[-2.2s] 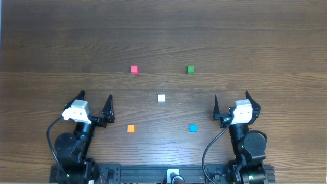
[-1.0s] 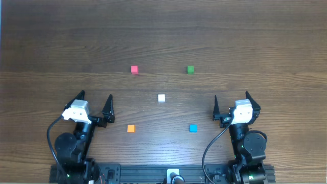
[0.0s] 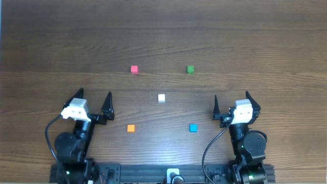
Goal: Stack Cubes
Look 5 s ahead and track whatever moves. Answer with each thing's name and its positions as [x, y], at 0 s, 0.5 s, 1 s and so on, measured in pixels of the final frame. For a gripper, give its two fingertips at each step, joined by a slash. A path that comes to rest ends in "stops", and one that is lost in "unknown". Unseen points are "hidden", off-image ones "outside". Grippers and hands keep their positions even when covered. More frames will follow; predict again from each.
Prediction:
robot's left gripper: [84, 89]/[109, 93] [104, 56]/[128, 56] [127, 61]/[149, 60] [125, 70]/[145, 69] [130, 71]/[142, 70] [133, 71]/[138, 71] [155, 83]/[161, 83] [158, 97]/[164, 96] stops

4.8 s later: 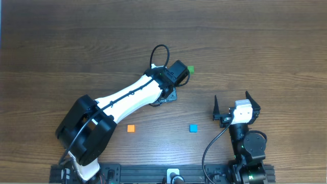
robot's left gripper: [160, 96]/[165, 95] [160, 97]/[165, 96] [160, 96]/[165, 96] [160, 97]/[165, 96] [151, 99]/[174, 96] [141, 99]/[167, 94] [121, 125]/[145, 121] [123, 128]/[144, 124] [124, 126]/[145, 125] [127, 127]/[143, 126] [131, 128]/[140, 127]

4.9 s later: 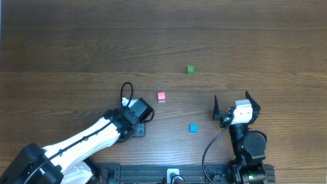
robot's left gripper: [130, 127]/[140, 127] [133, 128]/[138, 128] [145, 108]/[150, 107] [159, 92]/[165, 91] [159, 93]/[165, 92] [159, 95]/[164, 94] [159, 95]/[164, 94] [160, 94]/[165, 93] [160, 95]/[165, 94] [159, 95]/[165, 94] [157, 95]/[168, 93]

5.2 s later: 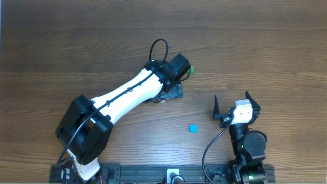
robot's left gripper: [151, 96]/[174, 92] [119, 54]/[144, 40] [58, 66]/[87, 61] [65, 88]/[91, 85] [68, 95]/[93, 90] stops
robot's right gripper: [217, 96]/[245, 92] [217, 96]/[245, 92] [217, 96]/[245, 92] [217, 96]/[245, 92] [217, 96]/[245, 92] [217, 96]/[245, 92] [214, 96]/[242, 91] [211, 100]/[242, 85] [203, 62]/[233, 49] [175, 57]/[200, 52] [177, 65]/[200, 65]

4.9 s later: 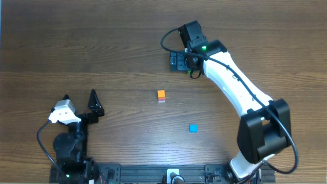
robot's right gripper: [175, 64]/[199, 63] [182, 68]/[204, 69] [182, 70]/[204, 69] [183, 71]/[203, 69] [186, 72]/[199, 71] [190, 72]/[195, 71] [191, 74]/[194, 74] [177, 70]/[181, 69] [161, 86]/[165, 85] [160, 92]/[164, 92] [159, 94]/[163, 93]

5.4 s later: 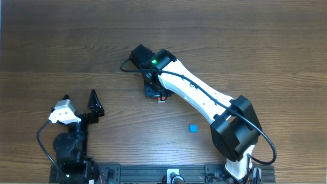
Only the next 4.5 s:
robot's right gripper: [160, 93]/[163, 93] [159, 92]/[163, 91] [160, 92]/[163, 92] [160, 93]/[164, 93] [154, 95]/[172, 93] [153, 98]/[178, 94] [176, 115]/[201, 111] [182, 131]/[205, 130] [181, 128]/[202, 128] [183, 128]/[202, 127]

